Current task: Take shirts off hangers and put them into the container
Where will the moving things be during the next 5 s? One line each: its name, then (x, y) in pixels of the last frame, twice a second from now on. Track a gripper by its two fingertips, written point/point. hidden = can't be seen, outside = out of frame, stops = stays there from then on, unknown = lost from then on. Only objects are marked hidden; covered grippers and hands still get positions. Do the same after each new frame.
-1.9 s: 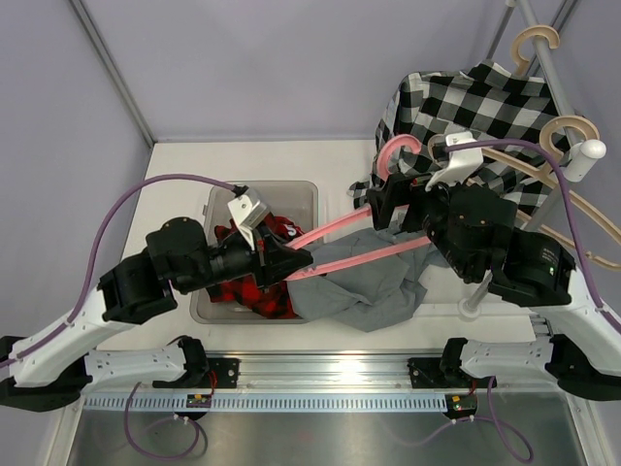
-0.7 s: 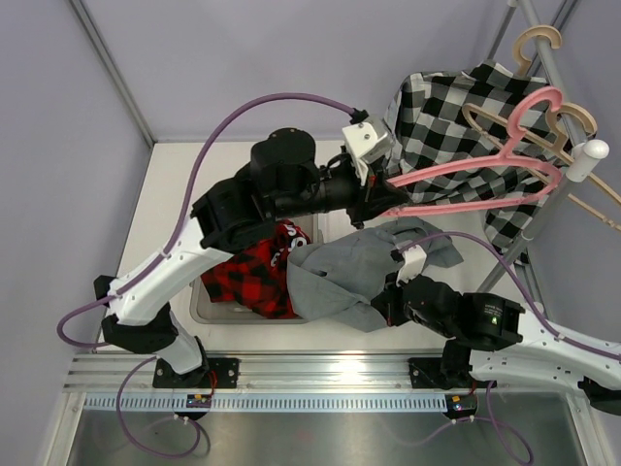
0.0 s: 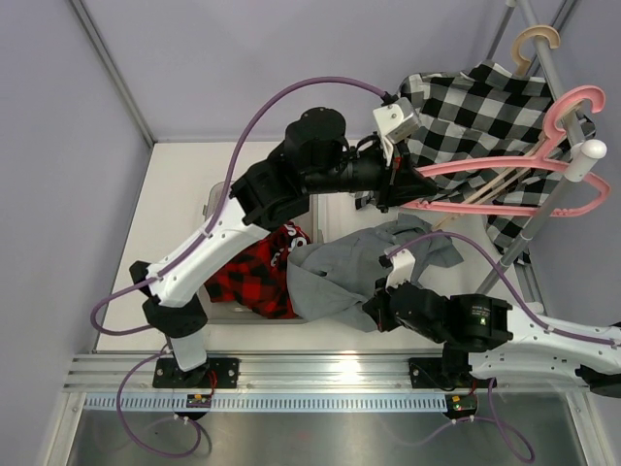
pink hanger: (509, 177) (514, 187) (535, 183) (537, 185) (538, 188) (532, 186) stops
grey shirt: (367, 275) (367, 275) (367, 273) (375, 267) (383, 260) (367, 223) (290, 170) (270, 212) (282, 214) (273, 207) (272, 193)
beige hanger: (519, 170) (529, 170) (529, 168) (530, 172) (532, 177) (532, 175) (532, 175) (532, 175) (530, 173) stops
robot's left gripper: (436, 186)/(437, 187) (426, 186)/(435, 202) (311, 151)/(346, 181) (266, 211)/(298, 236) (243, 219)/(277, 240) (216, 230)/(255, 235) (223, 256)/(254, 265) (276, 253)/(303, 265) (264, 237)/(292, 228) (236, 236)/(259, 216) (224, 193)/(248, 173)
robot's right gripper: (365, 306)/(365, 306) (361, 306)/(369, 303) (347, 291)/(382, 288) (351, 260)/(383, 262) (354, 258)/(354, 258) (358, 158)/(358, 158) (274, 87)/(274, 87) (228, 146)/(228, 146) (251, 172)/(251, 172) (274, 216)/(274, 216) (262, 209)/(262, 209)

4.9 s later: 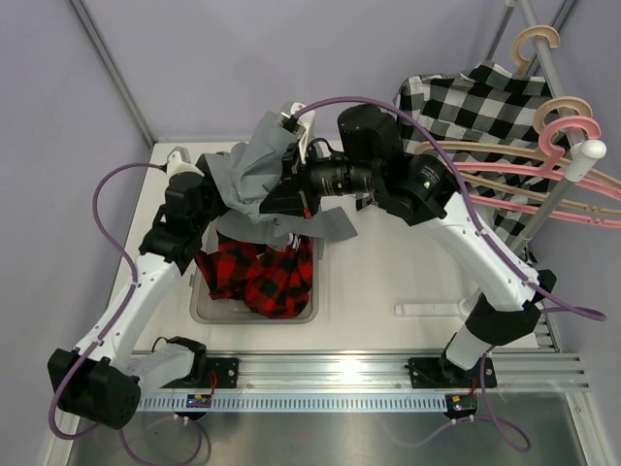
grey shirt: (270, 189) (291, 221) (291, 225) (287, 231) (302, 227) (305, 229) (308, 231) (307, 233) (304, 232) (300, 219) (265, 180)
clear plastic container: (257, 251) (257, 251) (257, 251) (257, 251) (281, 255) (281, 255) (281, 255) (277, 257) stops
red and black plaid shirt: (259, 264) (259, 264) (259, 264) (259, 266) (279, 270) (279, 270) (279, 270) (277, 272) stops
robot's left gripper: (227, 195)/(250, 175) (211, 220)/(236, 200) (185, 218)/(213, 198) (188, 219)/(216, 203) (174, 218)/(206, 203) (233, 204)/(264, 200) (308, 181)/(341, 191) (313, 207)/(343, 219) (321, 215)/(325, 217) (312, 202)/(312, 202) (232, 118)/(233, 118)
robot's right gripper: (261, 206)/(261, 206) (270, 210)/(270, 210) (261, 236)/(262, 236) (252, 266)/(265, 260) (274, 254)/(304, 238) (317, 250)/(351, 235) (367, 265)/(398, 252) (369, 274)/(399, 261) (365, 276)/(395, 264) stops

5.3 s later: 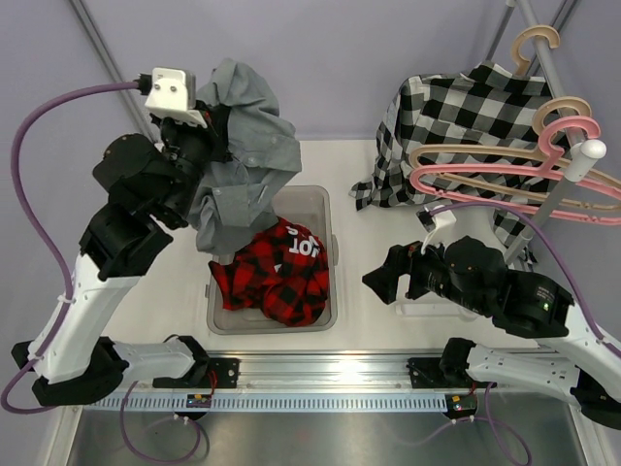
grey shirt: (243, 160) (266, 230) (266, 248) (267, 258) stops
robot's left gripper: (226, 105)/(227, 105) (260, 185)/(260, 185) (251, 235)/(281, 234) (286, 141)/(328, 147) (372, 111)/(398, 141) (397, 99)/(413, 134) (395, 86)/(413, 120) (395, 82)/(415, 115) (410, 107)/(423, 138) (448, 116)/(455, 154) (446, 102)/(460, 138)
robot's right gripper: (364, 277)/(394, 264) (365, 277)/(395, 264) (358, 292)/(388, 280) (359, 302)/(388, 292) (350, 326)/(377, 315) (340, 337)/(367, 325) (332, 340)/(360, 328) (323, 347)/(351, 333) (323, 348)/(352, 334) (329, 348)/(357, 335) (324, 354)/(353, 338)

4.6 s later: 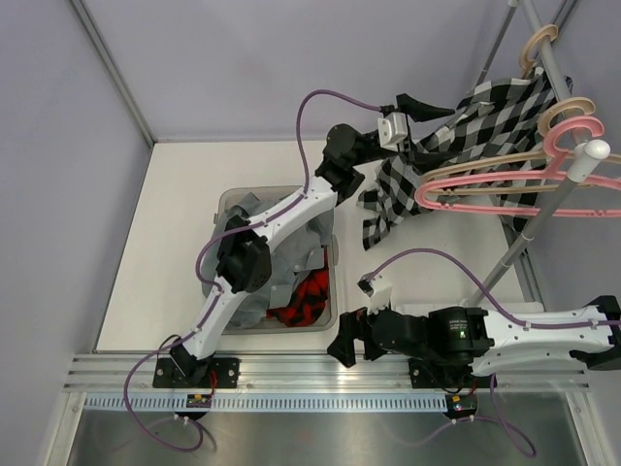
black and white checked shirt: (468, 155) (467, 155) (466, 152) (467, 156) (456, 171) (424, 179) (392, 186) (365, 200) (361, 208) stops
beige hanger: (503, 101) (503, 101) (503, 99) (507, 103) (504, 119) (456, 127) (408, 135) (376, 145) (371, 155) stops
robot's left gripper: (451, 112)/(458, 150) (445, 104)/(460, 140) (446, 122)/(447, 123) (449, 126)/(450, 128) (444, 118)/(444, 119) (402, 107)/(402, 109) (347, 150)/(348, 151) (305, 168)/(306, 170) (302, 179)/(303, 181) (302, 181)/(303, 182) (302, 186)/(303, 187)
robot's right gripper: (329, 349)/(357, 335) (324, 354)/(353, 338) (324, 353)/(353, 337) (325, 354)/(354, 338) (326, 357)/(355, 339) (327, 354)/(357, 336) (334, 305)/(369, 288) (395, 133)/(437, 133) (376, 117)/(413, 112) (359, 120)/(391, 114) (369, 115)/(369, 115)

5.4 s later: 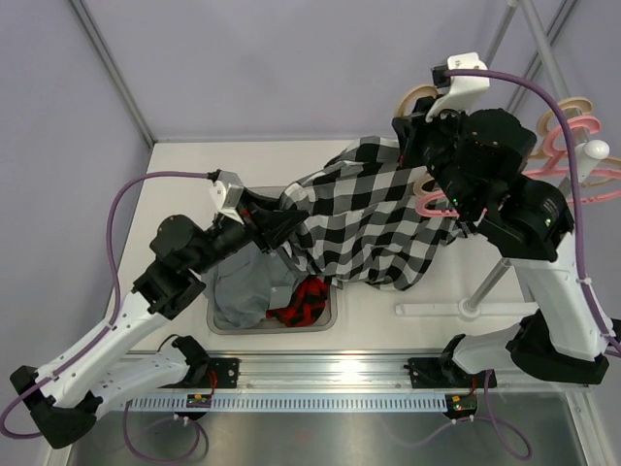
pink hanger: (532, 184) (530, 184) (528, 184) (528, 184) (528, 184) (529, 184) (530, 184) (532, 183) (533, 183) (534, 184) (549, 195)
black and white checked shirt: (367, 217) (360, 224) (367, 220) (347, 260) (341, 270) (324, 275) (315, 280) (314, 282) (314, 282) (315, 283) (325, 284)
beige hanger: (388, 165) (395, 168) (412, 168) (353, 212) (332, 221) (348, 225) (351, 225) (352, 225) (353, 225) (354, 213) (346, 174)
robot's left gripper: (302, 204)/(308, 211) (300, 217)/(301, 218) (290, 230)/(291, 230) (256, 256)/(256, 256) (279, 251)/(279, 251) (224, 261)/(224, 261) (208, 266)/(208, 266) (218, 263)/(218, 263) (222, 263)/(222, 263) (221, 265)/(222, 265) (219, 263)/(252, 265)
robot's right gripper: (398, 118)/(398, 118) (408, 136)/(408, 136) (466, 110)/(466, 110) (510, 90)/(510, 90) (438, 137)/(438, 137) (331, 188)/(353, 182) (309, 203)/(330, 199) (332, 197)/(357, 197) (324, 191)/(346, 203) (333, 198)/(335, 200) (329, 170)/(333, 171)

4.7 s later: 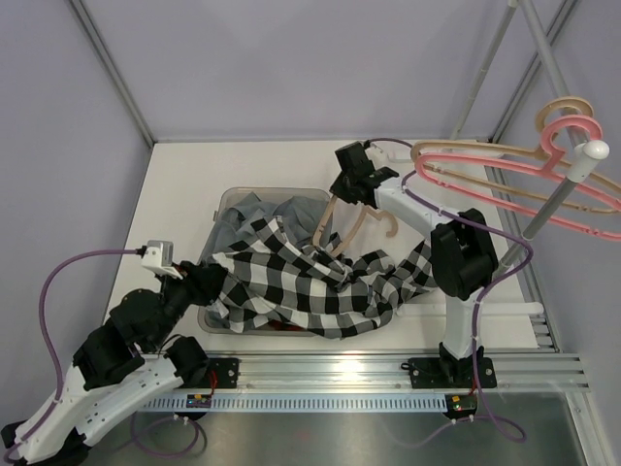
pink hanger: (534, 184) (549, 193) (545, 194) (540, 197) (537, 194) (539, 195) (541, 196) (541, 199) (537, 199) (533, 197) (541, 193)
beige hanger: (354, 206) (339, 162) (331, 180) (343, 213) (354, 219) (356, 220) (356, 220) (354, 190) (402, 153) (472, 133) (509, 118)
white and grey clothes rack: (515, 155) (530, 158) (524, 158) (518, 158) stops
robot's left gripper: (217, 264)/(227, 265) (224, 258)/(258, 259) (214, 230)/(250, 231) (233, 180)/(270, 182) (271, 168)/(295, 171) (302, 172)/(308, 171) (304, 175)/(304, 175) (289, 160)/(290, 160) (345, 123)/(346, 123) (391, 111)/(391, 112) (426, 101)/(426, 102)
robot's right gripper: (335, 191)/(338, 193) (318, 156)/(322, 157) (315, 186)/(319, 184) (324, 229)/(328, 226) (343, 243)/(347, 239) (342, 250)/(346, 246) (343, 254)/(360, 236) (367, 252)/(392, 226) (352, 312)/(352, 312) (350, 329)/(350, 329) (351, 337)/(351, 337)

